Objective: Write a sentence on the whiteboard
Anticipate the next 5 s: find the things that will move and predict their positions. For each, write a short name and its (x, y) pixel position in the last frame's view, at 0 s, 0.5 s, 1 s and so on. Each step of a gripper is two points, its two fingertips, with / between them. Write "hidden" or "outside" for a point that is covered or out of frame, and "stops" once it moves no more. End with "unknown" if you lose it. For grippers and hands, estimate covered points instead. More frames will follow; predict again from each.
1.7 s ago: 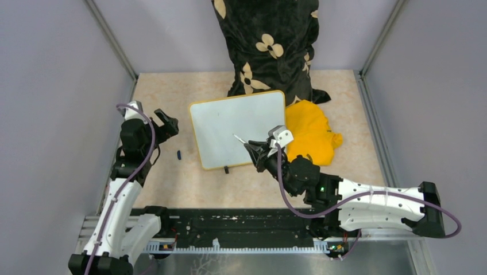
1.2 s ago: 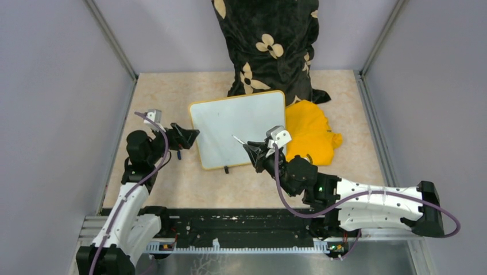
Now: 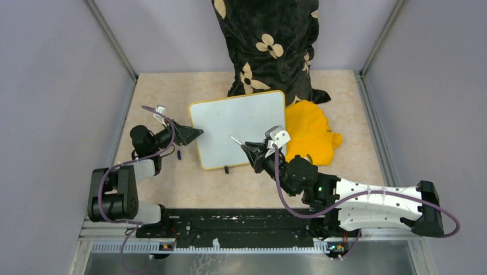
white marker pen: (242, 144) (241, 144) (239, 147) (236, 147) (227, 141) (224, 130) (218, 131) (218, 128) stops
robot's left gripper: (197, 128)/(202, 130) (200, 129)/(203, 133) (203, 133)/(204, 135) stops
robot's right gripper: (243, 143)/(245, 142) (242, 143)/(244, 142) (239, 145)/(240, 144) (236, 146)/(238, 145) (228, 140)/(230, 139) (218, 126)/(220, 125) (214, 130)/(216, 129) (216, 125)/(218, 124) stops

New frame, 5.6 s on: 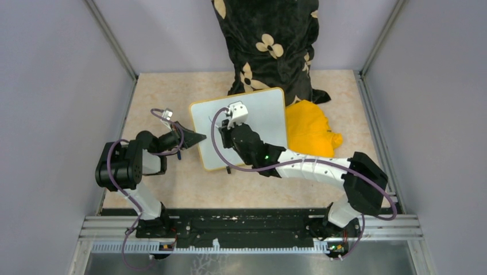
white marker pen: (220, 127) (224, 125) (225, 124) (224, 129) (224, 134) (227, 133) (226, 126) (226, 126) (226, 127) (226, 129) (230, 129)

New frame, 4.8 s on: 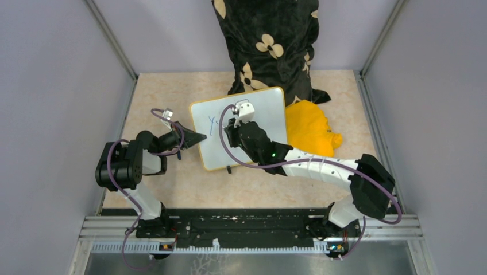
white marker pen: (228, 130) (231, 128) (231, 125) (230, 125) (229, 126) (230, 123) (233, 123) (234, 124) (236, 127) (238, 128) (240, 128)
robot's right gripper: (226, 128)/(228, 127) (229, 126)/(231, 125) (229, 124)/(231, 123) (228, 123)/(230, 123) (225, 125)/(227, 125) (229, 121)/(231, 120) (231, 121)/(233, 120) (233, 122)/(234, 121) (233, 124)/(235, 124) (237, 127)/(239, 127) (239, 127)/(241, 126)

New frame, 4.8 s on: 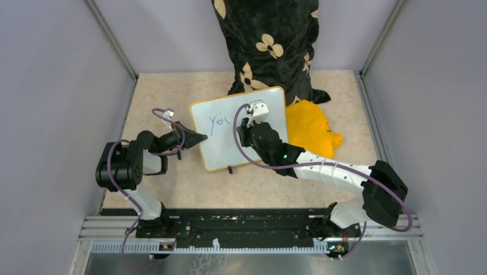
white marker pen: (240, 129) (241, 125) (241, 122) (248, 118) (254, 115) (254, 115) (253, 117) (252, 122) (257, 127) (260, 126) (267, 128)
robot's left gripper: (207, 135)/(207, 136) (207, 136)/(207, 136) (207, 136)/(208, 136) (208, 136)/(208, 136) (208, 136)/(208, 136) (208, 136)/(208, 136) (208, 136)/(208, 136) (208, 136)/(208, 136) (208, 136)/(208, 136) (208, 135)/(208, 136) (199, 126)/(207, 133)
robot's right gripper: (239, 127)/(240, 126) (239, 123)/(241, 122) (238, 118)/(240, 117) (245, 118)/(247, 117) (254, 114)/(256, 114) (253, 115)/(255, 114) (251, 114)/(253, 114) (250, 123)/(252, 122) (256, 129)/(258, 129) (261, 126)/(263, 126) (268, 129)/(270, 129)

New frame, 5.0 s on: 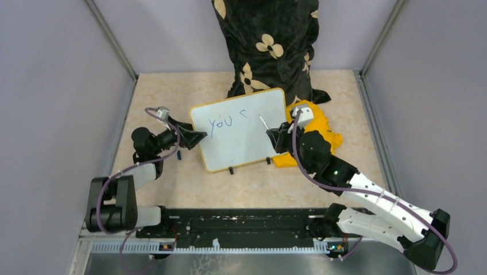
white marker pen: (268, 128) (258, 138) (248, 146) (241, 153) (239, 154) (239, 155) (238, 155) (238, 154) (234, 147) (231, 139) (230, 141)
robot's left gripper: (197, 125)/(206, 132) (163, 110)/(181, 107) (209, 125)/(209, 140) (224, 134)/(219, 153) (227, 143)/(224, 153) (230, 146)/(227, 155) (229, 149)/(228, 152) (227, 152)/(227, 152) (223, 144)/(223, 144) stops
robot's right gripper: (268, 130)/(270, 129) (260, 139)/(261, 138) (249, 146)/(250, 145) (240, 152)/(241, 151) (239, 155)/(239, 153) (238, 155)/(239, 153) (238, 155)/(239, 153) (237, 155)/(238, 153) (236, 150)/(239, 142) (229, 141)/(231, 137) (229, 137)/(229, 135)

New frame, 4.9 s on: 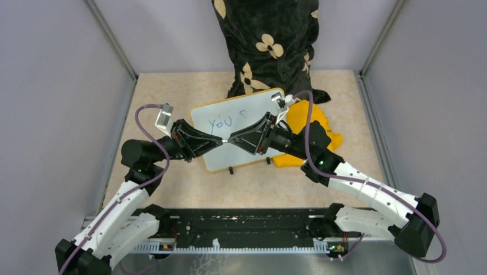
white marker pen: (230, 141) (230, 142) (231, 142) (247, 135) (275, 126) (276, 127) (268, 126) (263, 125) (262, 124) stops
robot's left gripper: (222, 140)/(222, 140) (221, 141)/(221, 141) (221, 142)/(221, 142) (205, 120)/(213, 134) (184, 118)/(203, 117) (187, 132)/(201, 131) (197, 130)/(207, 131) (206, 135)/(210, 136) stops
robot's right gripper: (229, 138)/(230, 135) (228, 140)/(229, 138) (228, 140)/(228, 139) (249, 129)/(250, 128) (277, 125)/(279, 125) (277, 125)/(278, 125) (266, 123)/(268, 123) (260, 123)/(262, 122) (260, 120)/(262, 120) stops

